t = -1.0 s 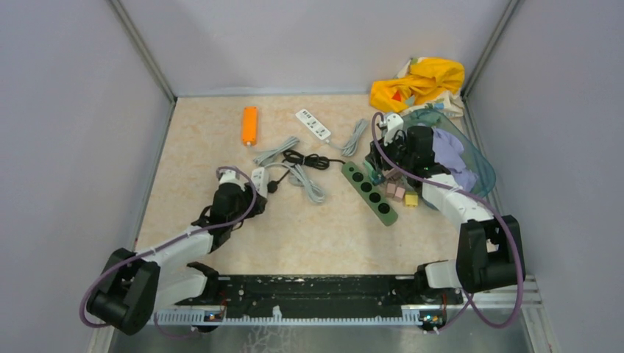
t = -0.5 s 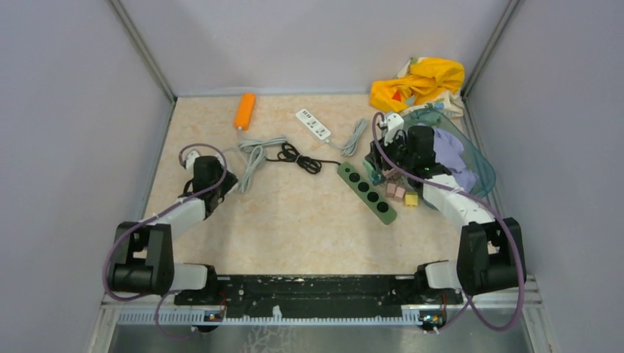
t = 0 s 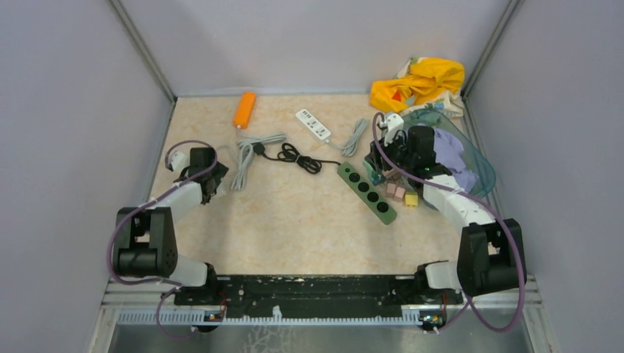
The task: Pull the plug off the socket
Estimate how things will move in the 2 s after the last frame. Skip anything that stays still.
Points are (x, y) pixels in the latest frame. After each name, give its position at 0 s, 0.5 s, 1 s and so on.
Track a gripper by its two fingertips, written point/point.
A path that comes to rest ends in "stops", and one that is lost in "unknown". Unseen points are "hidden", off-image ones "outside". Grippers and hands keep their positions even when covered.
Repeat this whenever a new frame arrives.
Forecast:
robot's left gripper: (205, 192)/(219, 171) (206, 186)/(221, 164) (235, 166)/(250, 162) (233, 150)/(247, 160) (230, 152)/(245, 166)
robot's right gripper: (366, 157)/(378, 149) (364, 158)/(375, 150) (361, 147)/(379, 129) (365, 130)/(386, 108) (370, 124)/(395, 107)

